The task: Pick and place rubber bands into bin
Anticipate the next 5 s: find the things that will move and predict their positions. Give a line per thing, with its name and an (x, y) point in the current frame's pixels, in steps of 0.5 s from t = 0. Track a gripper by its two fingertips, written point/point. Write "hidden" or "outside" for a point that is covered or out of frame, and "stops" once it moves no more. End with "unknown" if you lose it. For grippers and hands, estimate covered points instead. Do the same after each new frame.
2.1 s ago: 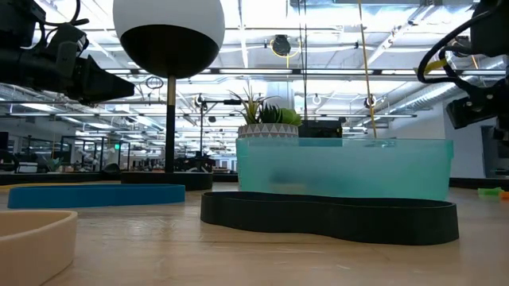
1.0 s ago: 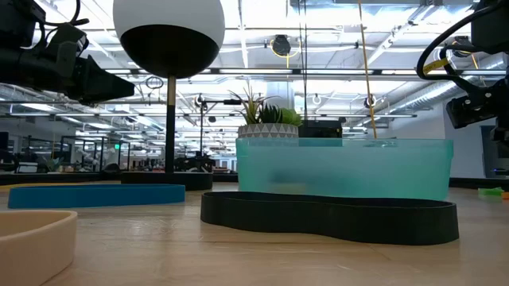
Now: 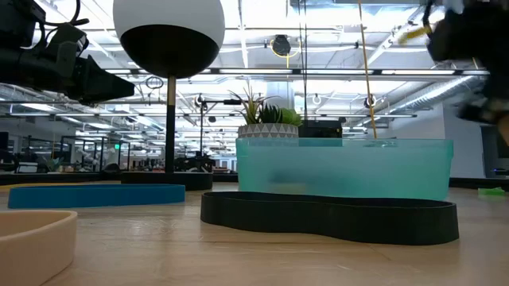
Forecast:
orange rubber band: (506, 132) (340, 38) (336, 117) hidden hidden hidden hidden hidden hidden hidden hidden
robot's right gripper: outside (339, 26)/(339, 26) (335, 114)/(335, 114) (347, 150)/(347, 150) (347, 157)/(347, 157) (350, 158)/(349, 158) (368, 128)/(363, 130) (440, 117)/(440, 118) (479, 151)/(483, 149) (494, 189)/(498, 186) (495, 190)/(498, 188)

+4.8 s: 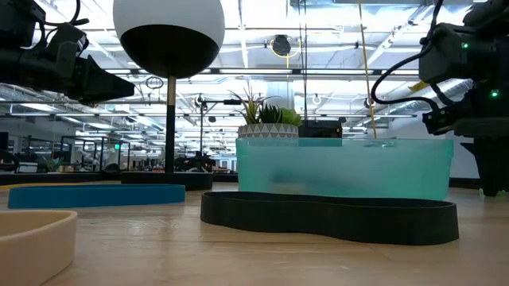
green rubber band: (492, 191) (493, 191) (495, 192) (429, 147) (358, 107) (344, 120) (331, 133) hidden hidden hidden hidden
robot's right gripper: (495, 190)/(498, 187) (495, 190)/(498, 188) (496, 189)/(496, 189) (416, 141)/(416, 141) (330, 33)/(330, 33) (322, 63)/(322, 63) (334, 121)/(334, 121) (353, 157)/(353, 157) (353, 155)/(352, 155) (354, 155)/(351, 155) (335, 115)/(335, 117)

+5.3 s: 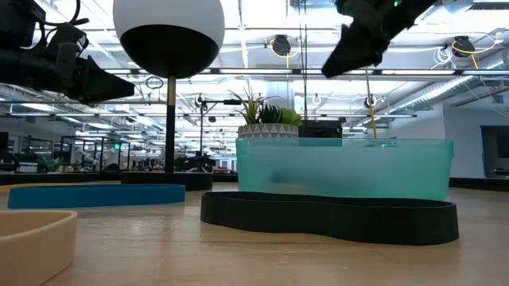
thin black rubber band: hidden hidden hidden hidden hidden hidden hidden hidden hidden (376, 141) (346, 103)
robot's right gripper: (327, 69)/(331, 73) (340, 77)/(347, 77) (360, 114)/(366, 113) (382, 146)/(388, 144) (402, 168)/(409, 165) (404, 174)/(411, 172) (413, 178)/(419, 177) (431, 190)/(432, 190) (402, 156)/(402, 156) (374, 112)/(374, 112) (347, 59)/(347, 59)

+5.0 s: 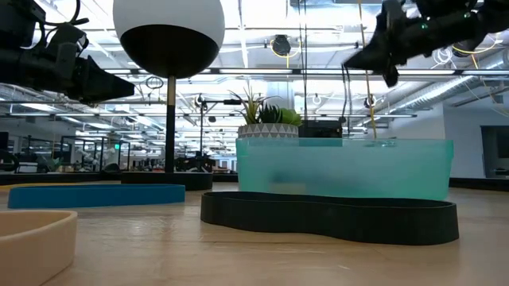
thin black rubber band: (346, 103) (335, 42) (340, 73) (338, 148) hidden hidden hidden hidden hidden hidden hidden
robot's right gripper: (347, 59)/(347, 59) outside (344, 26)/(344, 26) (337, 121)/(337, 121) (347, 161)/(347, 161) (348, 159)/(347, 160) (346, 149)/(345, 153) (350, 93)/(346, 99) (434, 104)/(429, 107) outside outside

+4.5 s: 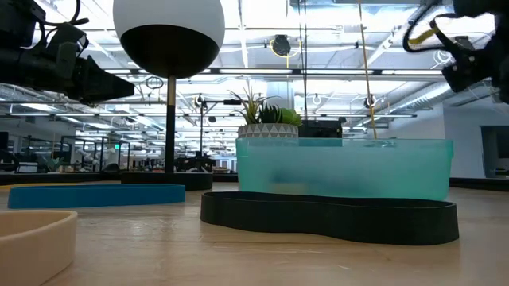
robot's right gripper: outside outside outside outside outside outside outside outside outside (503, 144)/(503, 144) (501, 144)/(500, 144)

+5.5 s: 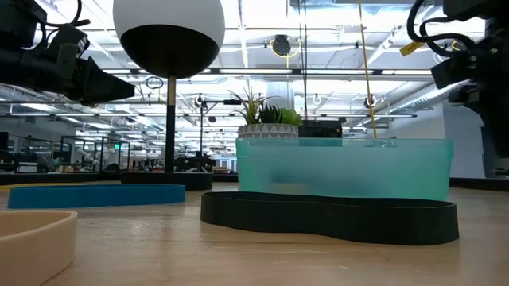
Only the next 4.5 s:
red rubber band: hidden hidden hidden hidden hidden hidden (432, 79) hidden hidden (321, 143)
robot's right gripper: outside/(503, 143) outside outside outside outside outside (455, 63)/(455, 63) outside (319, 11)/(319, 11) (327, 112)/(327, 112)

